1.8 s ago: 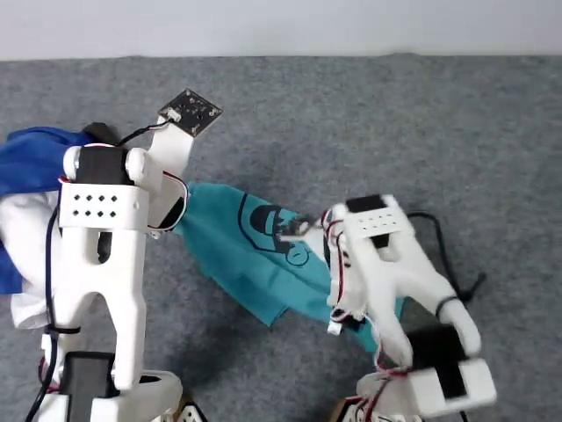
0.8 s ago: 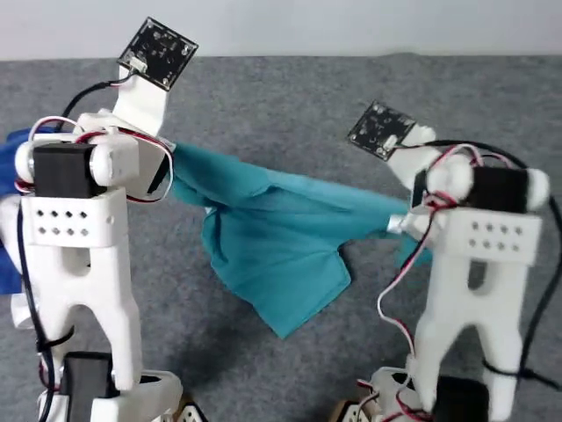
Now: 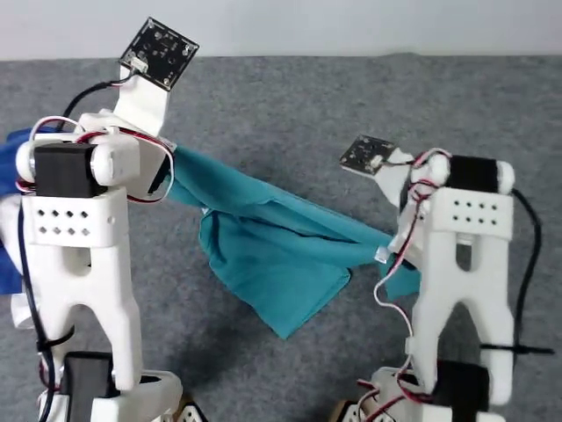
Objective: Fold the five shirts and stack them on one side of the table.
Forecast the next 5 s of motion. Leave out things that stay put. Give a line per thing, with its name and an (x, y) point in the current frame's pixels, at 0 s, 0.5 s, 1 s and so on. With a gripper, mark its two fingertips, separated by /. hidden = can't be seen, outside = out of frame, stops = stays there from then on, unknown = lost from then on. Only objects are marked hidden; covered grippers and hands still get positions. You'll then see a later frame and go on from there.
teal printed T-shirt: (283, 243) (287, 254) (288, 257) (288, 257) (287, 258) (286, 259) (289, 259) (302, 247) (284, 185) (279, 156) (274, 161)
left gripper: (162, 174)/(167, 178) (176, 190)/(180, 194) (178, 196)/(183, 200) (178, 197)/(183, 200) (179, 198)/(183, 201) (179, 199)/(183, 203) (179, 200)/(184, 203) (176, 182)/(180, 186) (126, 93)/(132, 97) (54, 33)/(60, 45) (11, 27)/(17, 42)
right gripper: (397, 260)/(402, 257) (387, 300)/(398, 286) (332, 318)/(345, 301) (311, 317)/(325, 302) (311, 312)/(322, 301) (316, 306)/(322, 301) (331, 293)/(336, 290) (396, 228)/(402, 224) (467, 139)/(473, 135) (539, 96)/(543, 89) (552, 126)/(556, 116)

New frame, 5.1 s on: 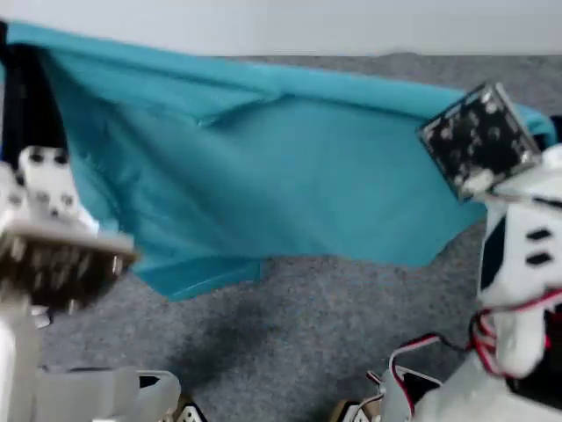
teal printed T-shirt: (272, 163) (273, 206) (286, 230) (303, 239) stops
left gripper: (4, 28)/(11, 43) (38, 40)/(44, 54) (89, 73)/(102, 86) (145, 113)/(166, 124) (185, 127)/(206, 138) (245, 150)/(266, 162) (253, 164)/(272, 174) (254, 163)/(274, 173) (252, 162)/(273, 172) (251, 161)/(271, 171) (254, 165)/(273, 176)
right gripper: (551, 134)/(556, 125) (511, 148)/(516, 141) (469, 144)/(474, 139) (432, 132)/(438, 128) (418, 139)/(423, 135) (411, 160)/(416, 157) (412, 171)/(417, 168) stops

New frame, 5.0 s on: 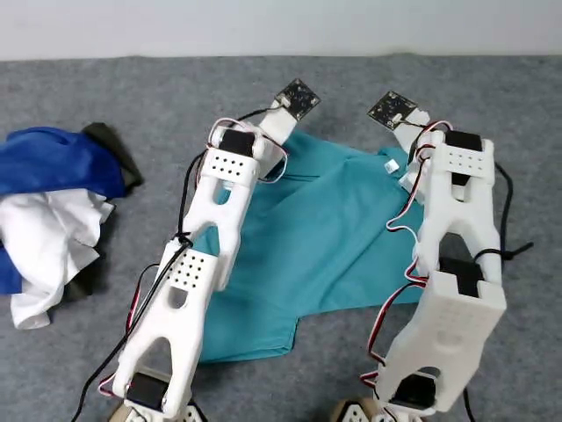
left gripper: (254, 165)/(273, 176) (252, 167)/(268, 182) (247, 176)/(262, 188) (258, 171)/(266, 178) (255, 170)/(265, 178) (251, 169)/(263, 179) (247, 167)/(262, 179) (239, 174)/(256, 186) (237, 180)/(255, 192) (252, 182)/(269, 193) (254, 183)/(269, 193)

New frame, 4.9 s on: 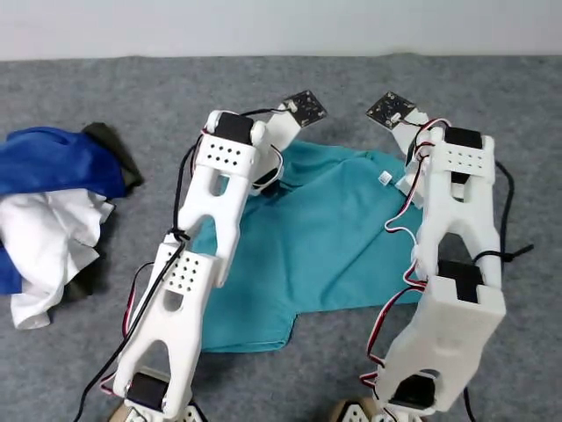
teal printed T-shirt: (302, 241) (303, 241) (303, 241) (302, 241) (302, 241) (303, 239) (305, 232) (305, 224) (306, 213) (306, 217) (302, 238)
left gripper: (254, 184)/(270, 194) (253, 178)/(269, 187) (251, 179)/(267, 189) (250, 181)/(266, 190) (256, 179)/(263, 183) (252, 168)/(258, 172) (241, 151)/(247, 155) (202, 120)/(207, 124) (190, 105)/(195, 109) (201, 111)/(206, 115) (205, 169)/(210, 172)
right gripper: (405, 181)/(410, 178) (408, 183)/(414, 179) (406, 182)/(412, 179) (404, 181)/(410, 178) (404, 181)/(409, 178) (407, 176)/(412, 172) (414, 171)/(419, 167) (428, 148)/(433, 144) (434, 122)/(439, 119) (437, 135)/(442, 131) (435, 166)/(440, 163)

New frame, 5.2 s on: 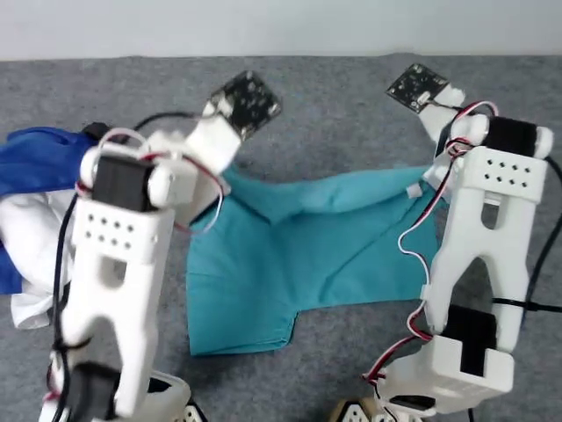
teal printed T-shirt: (299, 251) (299, 263) (299, 265) (299, 265) (301, 268) (301, 269) (301, 269) (301, 269) (296, 267) (284, 262) (279, 260)
left gripper: (205, 206)/(210, 209) (192, 288)/(198, 292) (198, 309)/(204, 313) (196, 311)/(209, 317) (180, 273)/(200, 284) (195, 218)/(216, 227) (218, 198)/(240, 206) (234, 200)/(256, 210) (233, 206)/(244, 211) (219, 203)/(227, 207) (210, 203)/(218, 206)
right gripper: (433, 184)/(438, 180) (423, 228)/(429, 224) (421, 259)/(427, 256) (421, 266)/(435, 256) (429, 242)/(449, 232) (427, 228)/(449, 222) (427, 227)/(449, 224) (428, 228)/(450, 224) (428, 228)/(450, 224) (426, 227)/(448, 223) (423, 213)/(444, 211)

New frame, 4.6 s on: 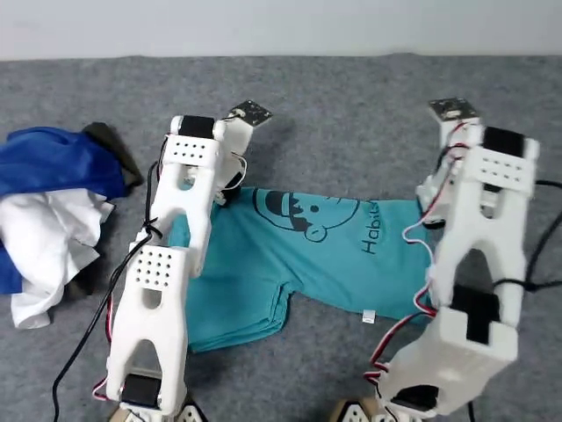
teal printed T-shirt: (281, 261) (279, 260) (278, 258) (278, 255) (278, 251) (278, 246) stops
left gripper: (215, 202)/(223, 206) (209, 203)/(217, 206) (205, 203)/(212, 207) (205, 203)/(212, 207) (202, 200)/(214, 206) (199, 197)/(215, 205) (144, 195)/(164, 198) (66, 195)/(87, 190) outside outside outside
right gripper: (426, 227)/(448, 223) (422, 210)/(443, 208) (414, 200)/(433, 199) (394, 209)/(408, 207) (394, 202)/(407, 200) (393, 195)/(406, 193) (374, 199)/(389, 195) (301, 244)/(315, 234) (219, 312)/(228, 296) (194, 340)/(203, 324) (193, 336)/(198, 329)

